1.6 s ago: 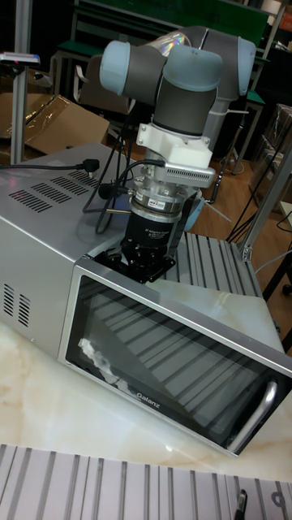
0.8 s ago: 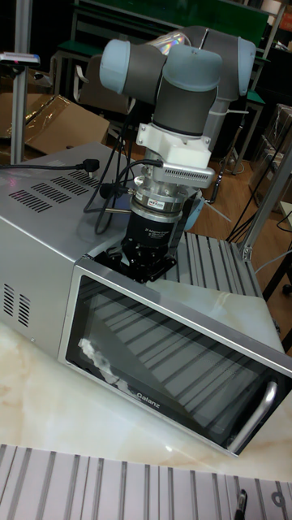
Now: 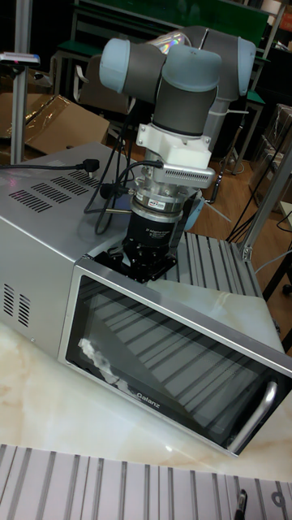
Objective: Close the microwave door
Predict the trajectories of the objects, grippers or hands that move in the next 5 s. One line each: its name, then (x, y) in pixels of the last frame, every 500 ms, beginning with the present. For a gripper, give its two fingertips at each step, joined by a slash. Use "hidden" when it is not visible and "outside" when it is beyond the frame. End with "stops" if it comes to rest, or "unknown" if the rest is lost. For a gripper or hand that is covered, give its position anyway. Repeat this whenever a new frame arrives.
black two-finger gripper: (132, 297)/(137, 297) (133, 297)/(138, 298) (134, 298)/(139, 299) (135, 299)/(140, 300) (132, 297)/(137, 298) (135, 280)/(141, 281) (145, 261)/(151, 262) (160, 236)/(166, 237) (167, 227)/(173, 228) (168, 228)/(174, 230) (168, 229)/(174, 231)

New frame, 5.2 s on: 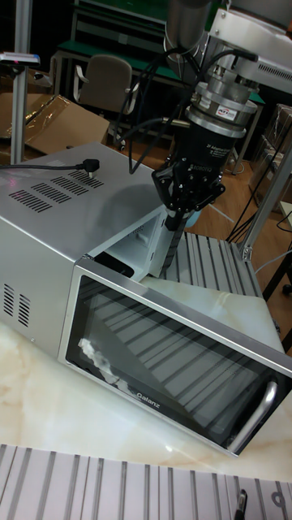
black two-finger gripper: (168, 229)/(174, 231) (172, 231)/(178, 232) (176, 233)/(182, 234) (180, 239)/(186, 240) (185, 253)/(192, 254) (191, 265)/(197, 267) (196, 277)/(203, 279) (202, 290)/(209, 291) (209, 304)/(216, 305) (216, 318)/(223, 320) (222, 329)/(229, 331)

